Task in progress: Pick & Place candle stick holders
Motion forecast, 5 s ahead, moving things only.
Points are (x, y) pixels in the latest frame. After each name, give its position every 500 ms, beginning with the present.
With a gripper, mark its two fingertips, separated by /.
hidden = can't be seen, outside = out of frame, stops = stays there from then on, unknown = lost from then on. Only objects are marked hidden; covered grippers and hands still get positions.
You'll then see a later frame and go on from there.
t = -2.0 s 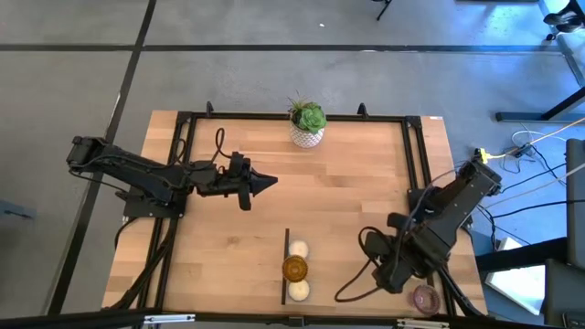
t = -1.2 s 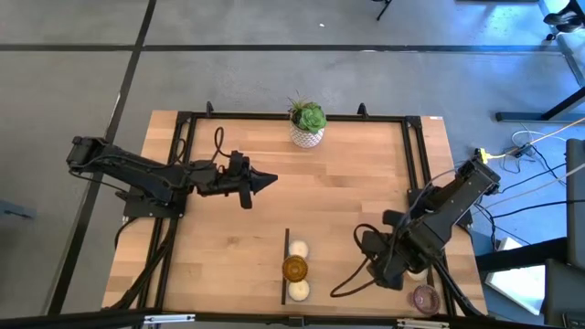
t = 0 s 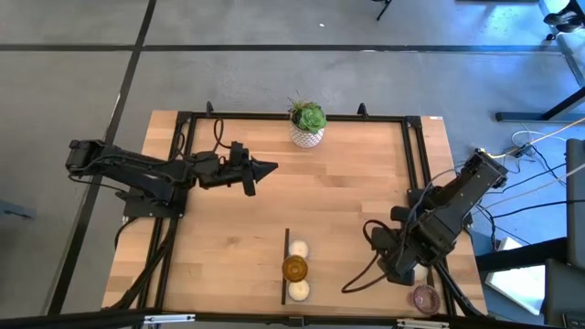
robot's left gripper: (278, 165)/(278, 165) (278, 165)/(278, 165) (278, 163)/(278, 163) (278, 163)/(278, 163) (278, 163)/(278, 163) (276, 159)/(276, 159) (275, 153)/(275, 153) (287, 150)/(287, 151) stops
robot's right gripper: (390, 248)/(390, 248) (393, 247)/(393, 247) (397, 247)/(397, 247) (390, 240)/(390, 240) (383, 227)/(383, 227) (380, 202)/(380, 202) (379, 178)/(379, 178) (361, 167)/(361, 167) (372, 164)/(372, 164) (383, 167)/(383, 167) (374, 167)/(374, 167)

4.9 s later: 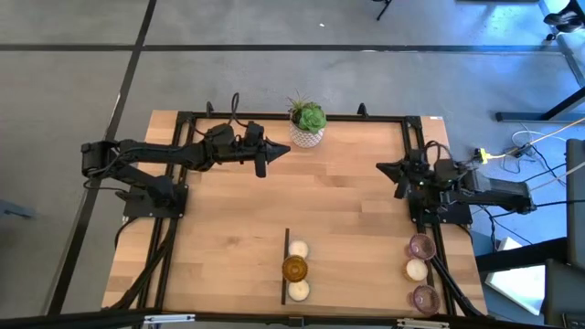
robot's left gripper: (290, 149)/(290, 149) (290, 151)/(290, 151) (290, 152)/(290, 153) (290, 157)/(290, 157) (290, 162)/(290, 162) (279, 166)/(279, 166) (259, 169)/(259, 169) (229, 179)/(229, 179) (225, 186)/(225, 186) (228, 192)/(228, 192) (230, 195)/(230, 195)
robot's right gripper: (378, 164)/(378, 164) (369, 174)/(369, 174) stops

